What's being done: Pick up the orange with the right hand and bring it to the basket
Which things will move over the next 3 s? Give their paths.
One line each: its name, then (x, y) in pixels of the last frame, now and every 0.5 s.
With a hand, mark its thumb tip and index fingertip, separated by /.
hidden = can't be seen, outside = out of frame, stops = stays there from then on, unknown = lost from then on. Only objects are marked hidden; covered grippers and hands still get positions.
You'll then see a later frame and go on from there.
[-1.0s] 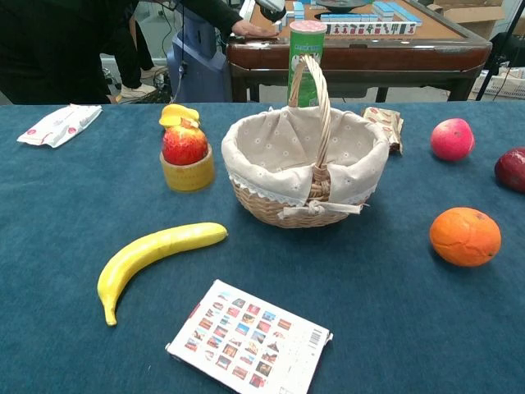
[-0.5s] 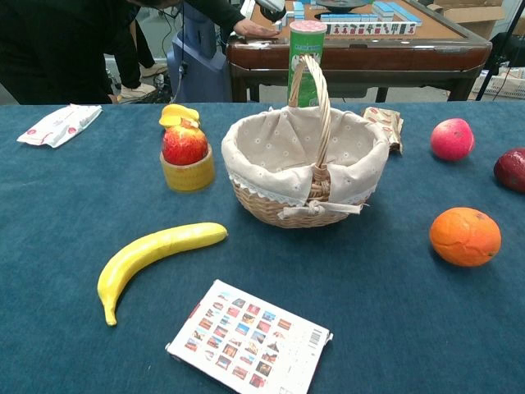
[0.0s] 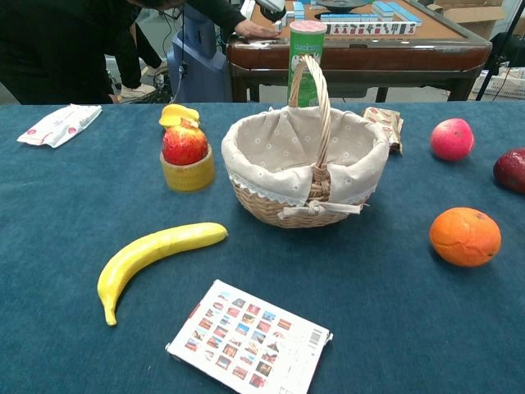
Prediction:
orange: (465, 236) (465, 236) (465, 236) (488, 181) (438, 107) (367, 128) (317, 172)
five-fingered robot hand: outside (519, 263)/(449, 169) (481, 263)/(423, 190) (501, 205)/(456, 156) (448, 129)/(410, 81) (390, 136)/(355, 84) (395, 127)/(357, 57)

